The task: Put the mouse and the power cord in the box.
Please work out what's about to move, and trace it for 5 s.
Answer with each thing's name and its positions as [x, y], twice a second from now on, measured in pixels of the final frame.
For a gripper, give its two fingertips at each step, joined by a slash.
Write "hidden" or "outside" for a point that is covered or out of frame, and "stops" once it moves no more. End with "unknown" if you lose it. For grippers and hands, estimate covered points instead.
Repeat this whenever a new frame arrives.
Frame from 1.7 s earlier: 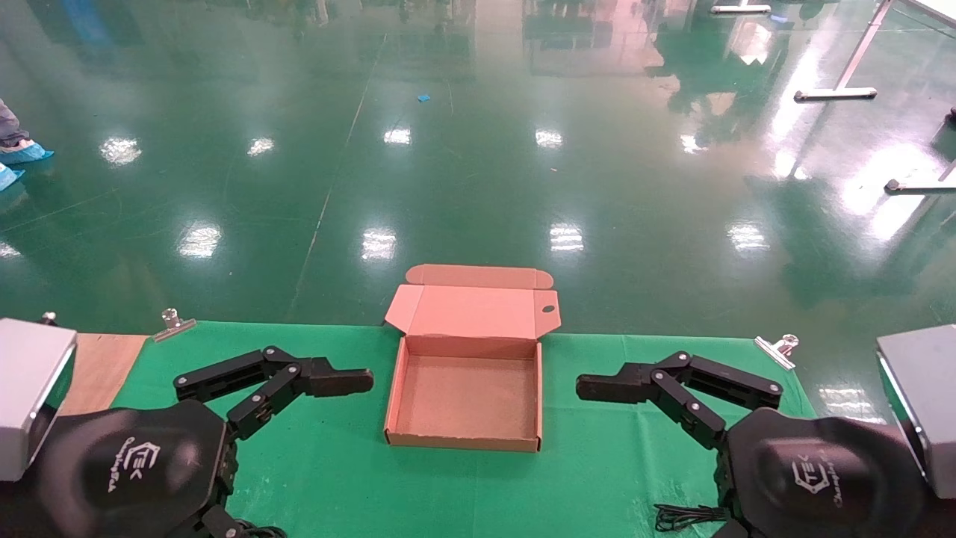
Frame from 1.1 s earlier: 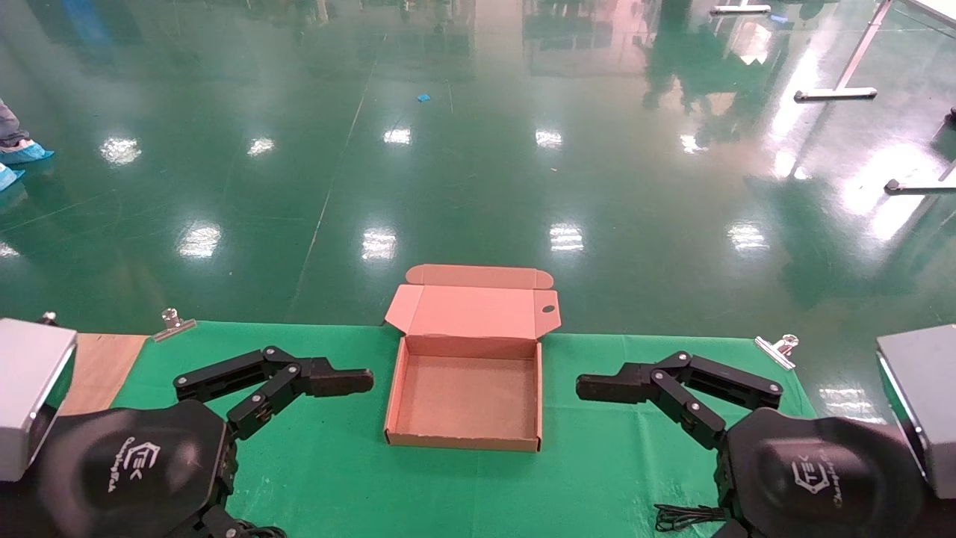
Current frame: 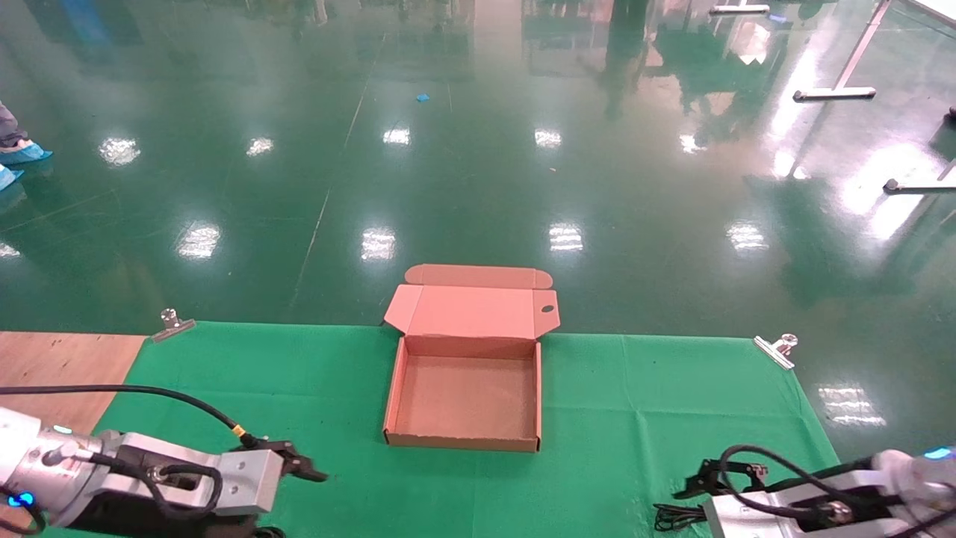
black power cord: [227, 537] [227, 537] [227, 537] [227, 537] [230, 533] [232, 529] [249, 504] [289, 450] [341, 373] [392, 277] [419, 244]
black wired mouse: [792, 523] [792, 523] [792, 523] [791, 523] [790, 523] [789, 523] [760, 506] [687, 463] [598, 393] [537, 290] [539, 256]
robot's left gripper: outside/[317, 480] outside/[249, 486] outside/[233, 497] outside/[233, 494] outside/[225, 502] outside/[217, 506] [215, 537]/[220, 520] [243, 498]/[249, 482] [329, 373]/[333, 359] [383, 251]/[385, 237] [416, 261]/[418, 248]
robot's right gripper: outside/[676, 516] outside/[714, 505] outside/[704, 485] [727, 536]/[703, 474] [728, 531]/[707, 475] [721, 530]/[708, 496] [717, 537]/[712, 525] [690, 494]/[688, 488] [613, 367]/[611, 362] [559, 244]/[558, 238] [552, 233]/[551, 227]

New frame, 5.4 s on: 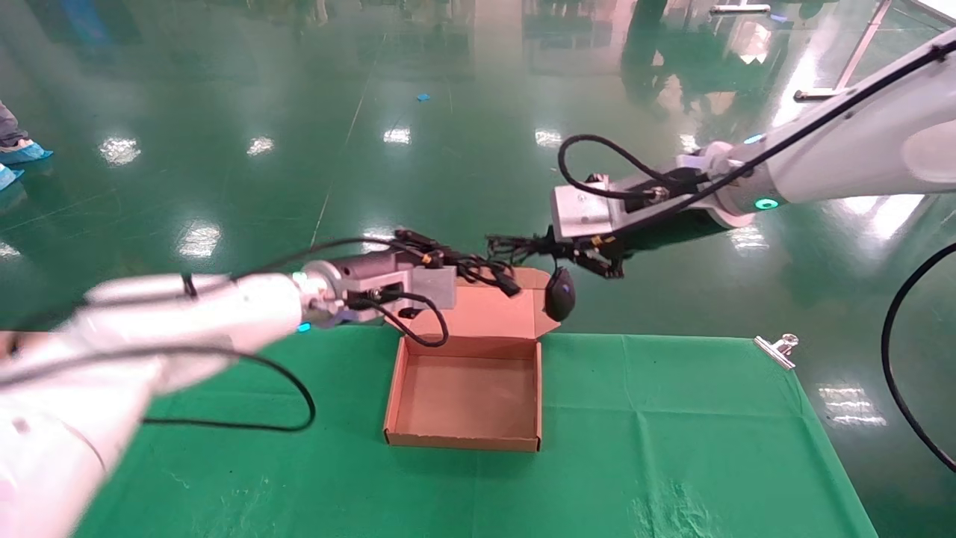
black power cord: [456, 269] [466, 344] [468, 359] [470, 374] [471, 382] stops
black wired mouse: [548, 279] [535, 381] [528, 374] [522, 366] [505, 362] [474, 350] [456, 348] [447, 389] [448, 402] [453, 412] [455, 414]
robot's left gripper: [447, 273]/[447, 261] [457, 342]/[457, 331] [457, 366]/[457, 354] [463, 370]/[463, 349] [439, 356]/[433, 315] [377, 349]/[362, 291] [338, 356]/[317, 297] [343, 372]/[323, 315] [336, 378]/[315, 325] stops
robot's right gripper: [546, 266]/[545, 260] [552, 316]/[551, 310] [565, 312]/[564, 307] [558, 311]/[557, 306] [520, 332]/[519, 327] [480, 319]/[478, 313] [451, 347]/[450, 342] [479, 385]/[478, 380] [485, 402]/[483, 395] [487, 408]/[482, 387] [487, 425]/[479, 381]

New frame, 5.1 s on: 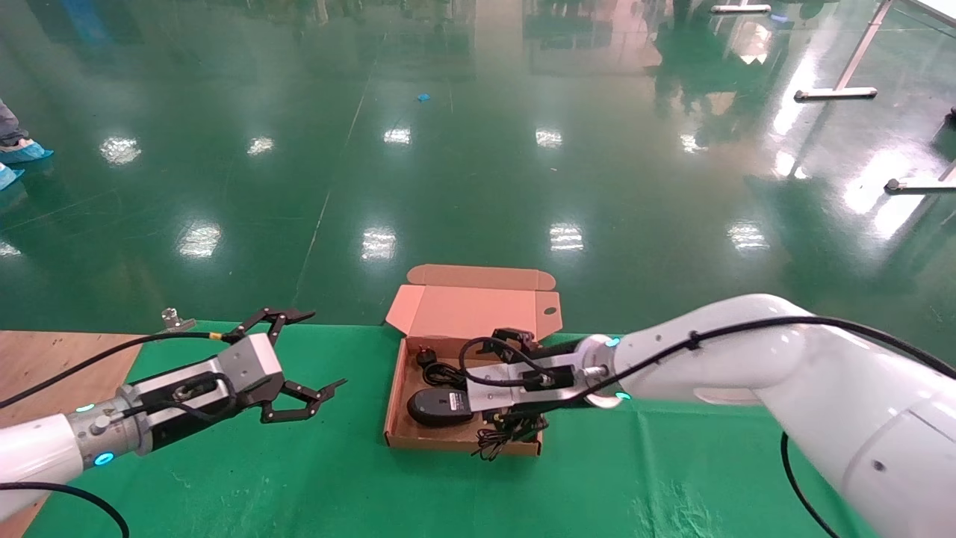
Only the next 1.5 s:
robot's left gripper: [343, 373]/[321, 319] [364, 355]/[336, 297] [372, 355]/[344, 286] [368, 404]/[350, 313]
robot's right gripper: [484, 432]/[477, 384] [461, 463]/[468, 398] [465, 464]/[483, 391] [511, 481]/[527, 388]

